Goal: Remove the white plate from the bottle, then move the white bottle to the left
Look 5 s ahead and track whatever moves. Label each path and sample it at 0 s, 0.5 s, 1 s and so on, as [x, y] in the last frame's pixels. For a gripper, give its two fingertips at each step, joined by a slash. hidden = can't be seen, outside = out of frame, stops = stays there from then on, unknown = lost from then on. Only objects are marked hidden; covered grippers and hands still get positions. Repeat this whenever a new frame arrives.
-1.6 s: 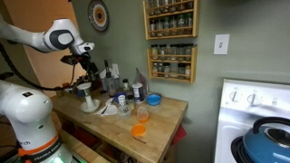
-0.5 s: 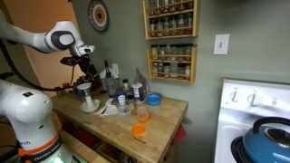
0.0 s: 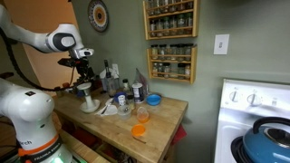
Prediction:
small white plate: [84, 86] [84, 86] [84, 86] [84, 86] [84, 86] [86, 85] [88, 84] [100, 79] [113, 80] [121, 81] [123, 81]
gripper: [93, 82]/[85, 80] [90, 85]/[83, 82] [89, 86]/[81, 83] [90, 88]/[84, 84] [90, 87]/[87, 86] [90, 86]/[89, 86] [92, 83]/[92, 83] [102, 80]/[102, 79] [114, 82]/[114, 82] [120, 84]/[120, 83] [121, 83]/[121, 83]

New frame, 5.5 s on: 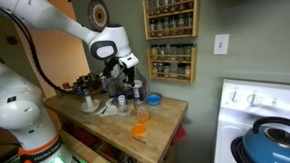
small white plate: [135, 84] [146, 88] [153, 91] [156, 93] [158, 99] [161, 104] [165, 107] [169, 110] stops
gripper: [133, 86]/[133, 86] [147, 93]/[148, 93] [152, 96]/[152, 96] [152, 96]/[152, 96] [154, 102]/[154, 102] [158, 107]/[158, 107] [163, 110]/[163, 109] [166, 112]/[166, 112] [165, 114]/[168, 108] [163, 113]/[166, 103] [152, 107]/[152, 98]

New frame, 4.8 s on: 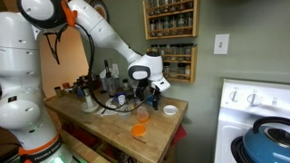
gripper: [156, 110]/[158, 100] [145, 103]/[144, 93] [134, 98]/[133, 89] [126, 95]/[125, 87] [122, 95]/[122, 87] [122, 95]/[122, 87] [119, 93]/[118, 86] [118, 94]/[117, 88] [120, 98]/[119, 92] [121, 99]/[120, 93] [123, 100]/[123, 96]

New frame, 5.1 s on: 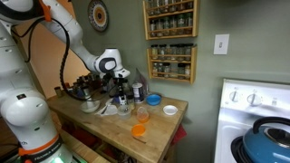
white bottle: [123, 102] [119, 99] [110, 89] [103, 85] [100, 84] [100, 85] [93, 83] [92, 85] [92, 87] [96, 89] [97, 91]
gripper: [123, 99]/[123, 96] [119, 96]/[118, 93] [111, 86]/[109, 82] [103, 80]/[100, 78] [101, 81]/[97, 78] [101, 81]/[97, 78] [94, 79]/[90, 78] [93, 81]/[89, 81] [94, 83]/[89, 83] [97, 85]/[92, 85] [98, 87]/[94, 86]

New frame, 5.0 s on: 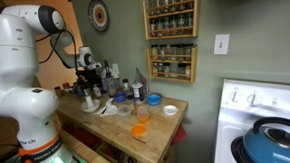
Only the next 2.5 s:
gripper: [98, 87]/[94, 86] [99, 84]/[92, 82] [97, 78]/[89, 76] [98, 72]/[91, 70] [101, 68]/[94, 66] [101, 67]/[94, 65]

